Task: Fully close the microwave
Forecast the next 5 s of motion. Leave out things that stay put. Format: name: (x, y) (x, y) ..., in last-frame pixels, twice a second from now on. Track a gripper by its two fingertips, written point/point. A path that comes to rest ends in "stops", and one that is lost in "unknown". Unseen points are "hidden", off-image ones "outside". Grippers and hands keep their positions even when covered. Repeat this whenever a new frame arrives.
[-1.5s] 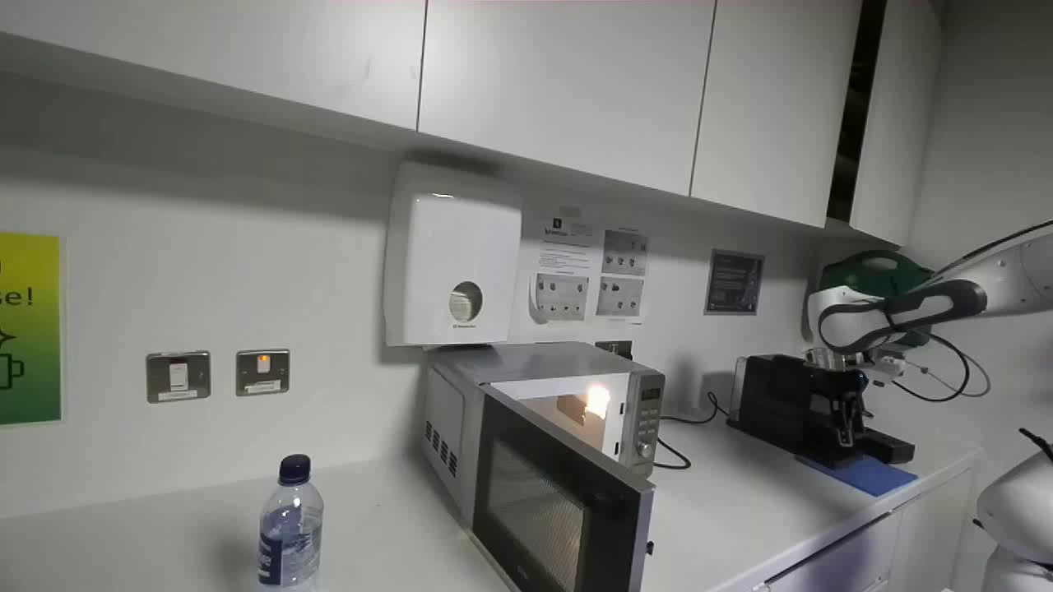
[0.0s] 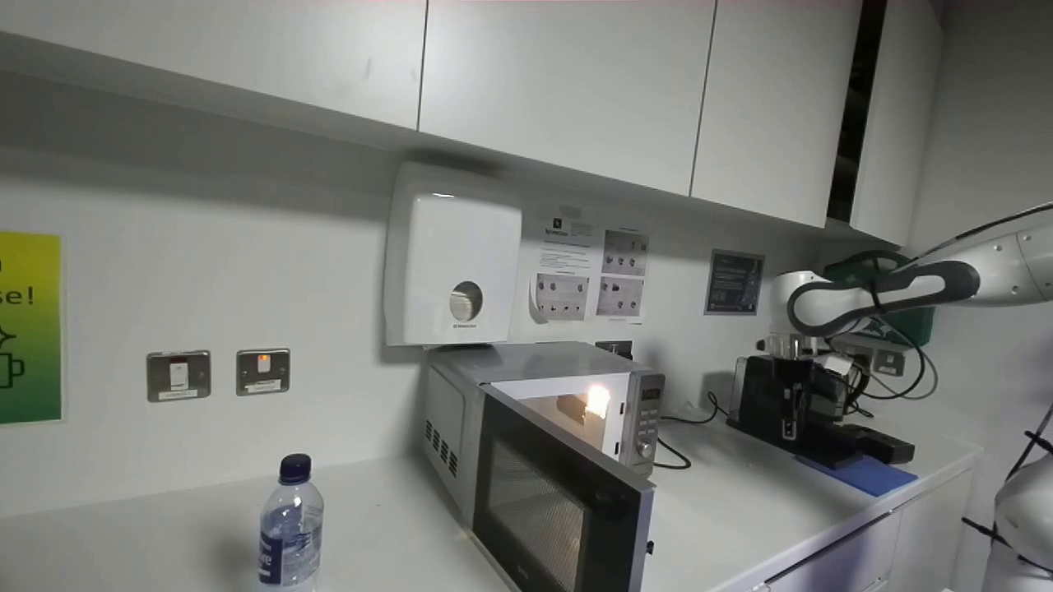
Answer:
gripper: (796, 428)/(789, 438) (765, 417)/(759, 426) (725, 419)/(728, 430) (684, 432)/(699, 439) (664, 451)/(688, 454) (655, 455)/(693, 457) (651, 465)/(691, 468) (651, 465)/(691, 468) (647, 459)/(690, 468) (632, 420)/(678, 439) (614, 387)/(659, 412)

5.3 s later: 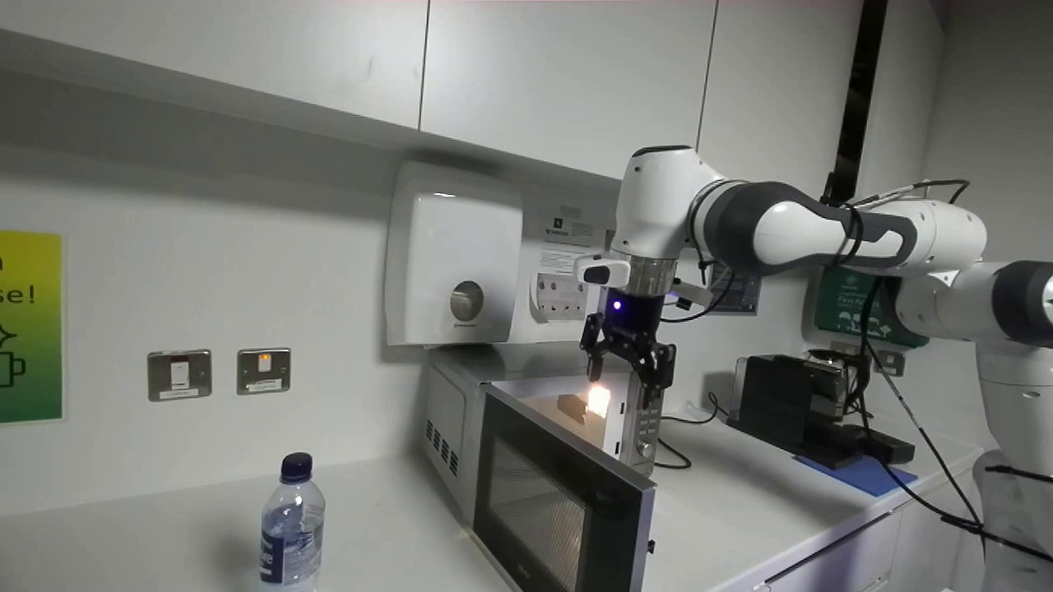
microwave door: (556, 498) (556, 498) (556, 498) (556, 498) (556, 498) (556, 498) (563, 497) (569, 495) (576, 493) (584, 489) (589, 484)
gripper: (594, 381)/(638, 408) (539, 378)/(579, 410) (507, 369)/(542, 404) (482, 368)/(519, 404) (479, 398)/(522, 429) (489, 447)/(533, 474) (504, 463)/(550, 487) (538, 454)/(588, 473) (553, 452)/(599, 470) (571, 447)/(608, 467) (605, 441)/(635, 462)

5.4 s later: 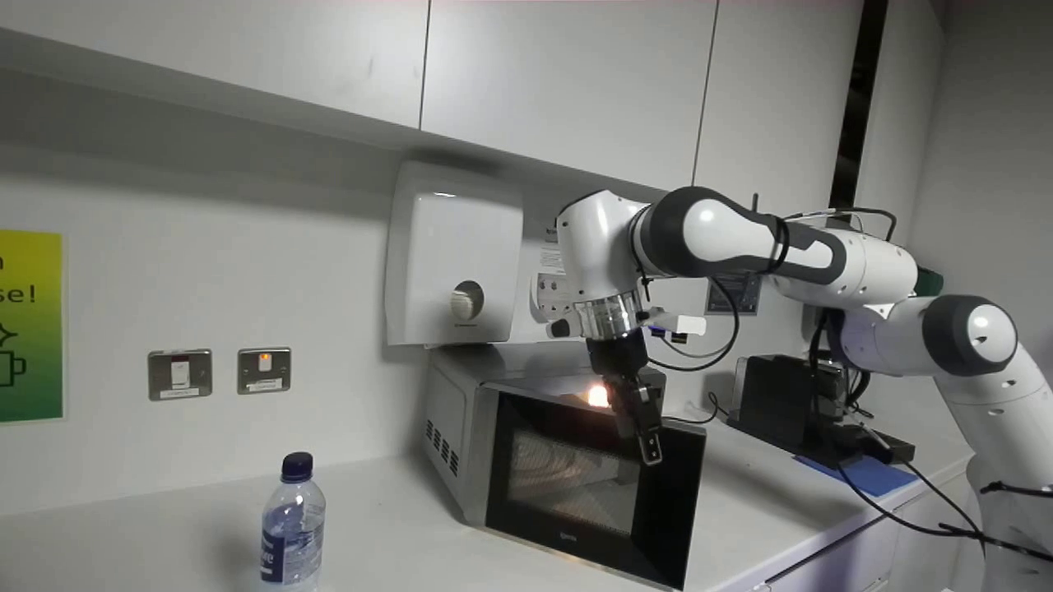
microwave door: (591, 480) (588, 475) (584, 470) (579, 464) (574, 459) stops
gripper: (627, 437)/(651, 462) (646, 435)/(663, 463) (662, 429)/(676, 459) (678, 424)/(686, 456) (683, 415)/(681, 450) (684, 411)/(665, 445) (692, 412)/(665, 444) (696, 401)/(668, 433) (714, 370)/(687, 404) (701, 369)/(675, 402) (661, 357)/(641, 387)

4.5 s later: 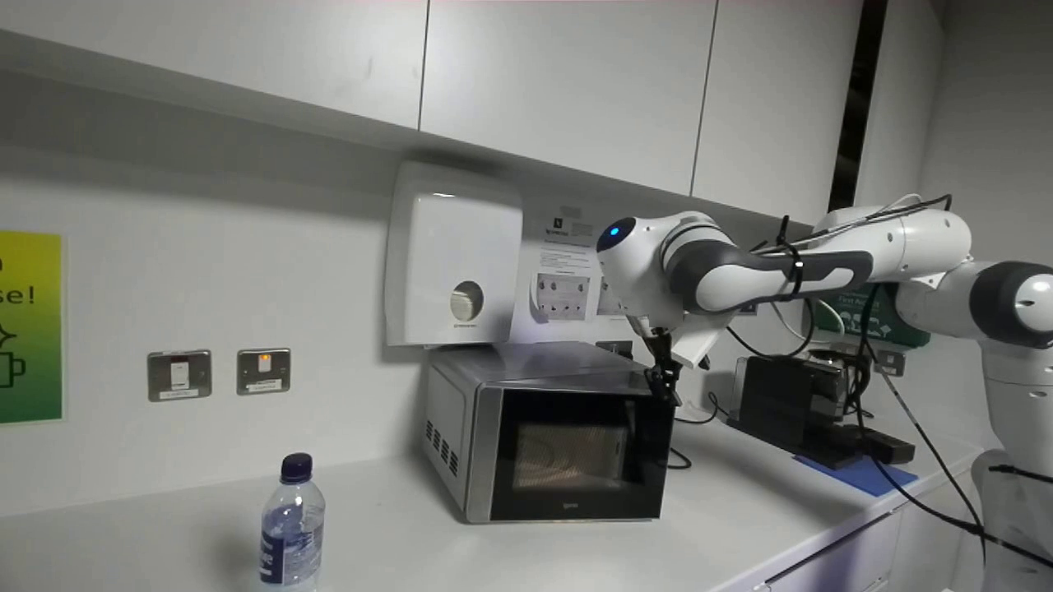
gripper: (704, 369)/(678, 402) (664, 358)/(644, 388) (599, 377)/(585, 405) (570, 416)/(570, 441) (628, 453)/(653, 471) (727, 448)/(774, 457) (778, 432)/(836, 448) (788, 425)/(848, 446) (783, 433)/(829, 462) (803, 444)/(820, 488) (832, 452)/(824, 505)

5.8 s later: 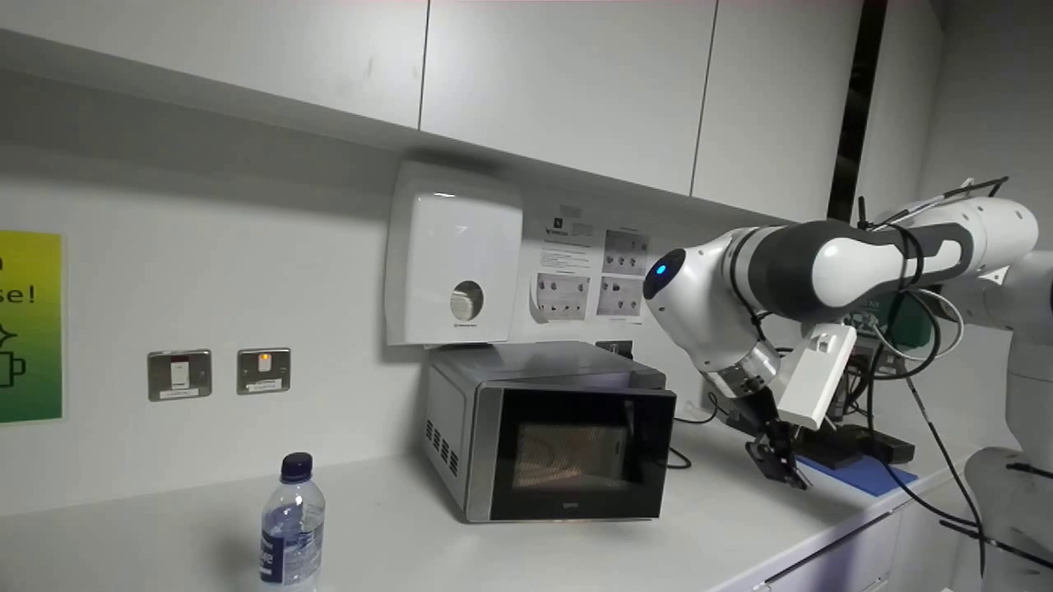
gripper: (825, 433)/(802, 484) (752, 430)/(725, 465) (708, 429)/(686, 455) (717, 430)/(691, 459) (700, 423)/(666, 451) (655, 424)/(619, 444) (645, 421)/(611, 442) (649, 416)/(616, 438) (652, 395)/(620, 416) stops

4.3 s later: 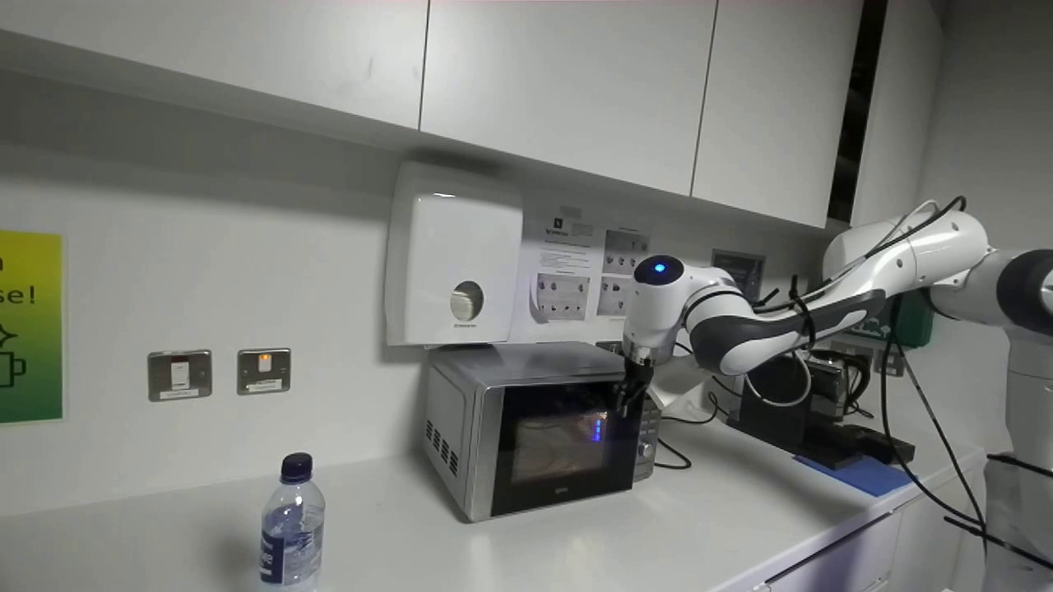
gripper: (654, 391)/(622, 411) (653, 390)/(621, 410) (652, 384)/(620, 403) (652, 383)/(619, 402) (652, 379)/(620, 398) (651, 378)/(619, 398) (644, 389)/(615, 410) (645, 395)/(624, 419) (658, 373)/(648, 402) (702, 336)/(694, 367) (734, 306)/(721, 334)

